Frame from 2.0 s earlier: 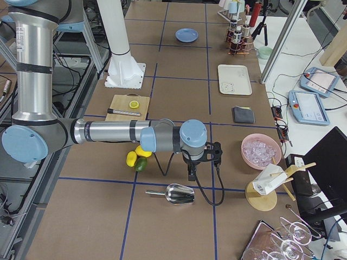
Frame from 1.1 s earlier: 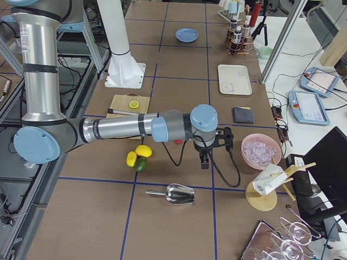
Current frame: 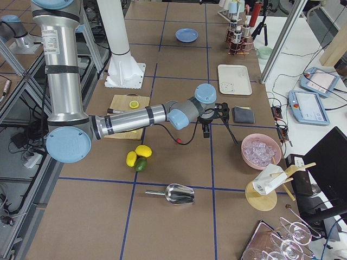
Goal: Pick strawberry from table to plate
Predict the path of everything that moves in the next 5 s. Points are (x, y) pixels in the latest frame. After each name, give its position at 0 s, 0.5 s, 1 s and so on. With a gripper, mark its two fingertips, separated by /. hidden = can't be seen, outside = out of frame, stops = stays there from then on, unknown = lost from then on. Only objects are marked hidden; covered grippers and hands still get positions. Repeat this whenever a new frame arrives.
blue plate: (187, 35) (187, 35) (187, 35) (187, 35) (187, 36) (188, 36) (190, 44) (192, 53) (192, 62) (186, 72) (185, 74)
robot's left gripper: (201, 1)/(200, 5) (194, 15)/(193, 18) (189, 26)/(189, 29) (188, 28)/(188, 31) (188, 29)/(188, 31) (188, 30)/(188, 31) (188, 27)/(188, 27) (194, 38)/(195, 38) (187, 57)/(188, 57) (181, 66)/(181, 66) (178, 66)/(179, 67)
robot's right gripper: (205, 120)/(206, 135) (203, 119)/(205, 134) (201, 119)/(202, 134) (200, 118)/(201, 133) (199, 118)/(200, 133) (199, 117)/(200, 132) (198, 118)/(199, 133) (197, 119)/(198, 134) (194, 122)/(195, 137) (192, 123)/(193, 138) (192, 124)/(192, 139)

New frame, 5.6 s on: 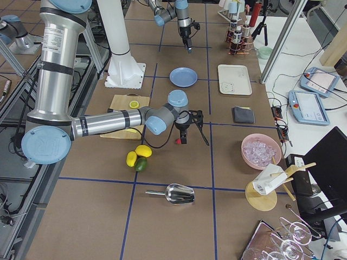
robot's left gripper: (186, 50)/(189, 54) (192, 42)/(194, 45) (193, 37)/(195, 41) (193, 37)/(194, 41) (193, 36)/(194, 41) (196, 33)/(197, 37) (203, 21)/(202, 26) (207, 7)/(205, 14) stops
robot's right gripper: (185, 128)/(185, 142) (180, 130)/(180, 143) (179, 133)/(179, 145) (179, 136)/(179, 146) (179, 138)/(179, 144) (180, 128)/(181, 132) (190, 93)/(190, 97) (187, 71)/(187, 74) (184, 74)/(184, 77) stops

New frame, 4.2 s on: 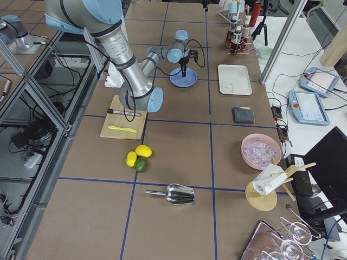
robot's left gripper: (208, 5)/(206, 12) (208, 5)/(206, 12) (208, 5)/(206, 12) (209, 4)/(207, 11) (208, 1)/(205, 7) outside outside stops
robot's right gripper: (184, 74)/(184, 77) (185, 75)/(185, 77) (184, 74)/(184, 79) (186, 68)/(186, 76) (197, 68)/(198, 77) (210, 88)/(214, 100) (206, 123)/(212, 139) (197, 143)/(199, 160) (192, 156)/(193, 175) (193, 161)/(195, 181) (194, 166)/(196, 185)

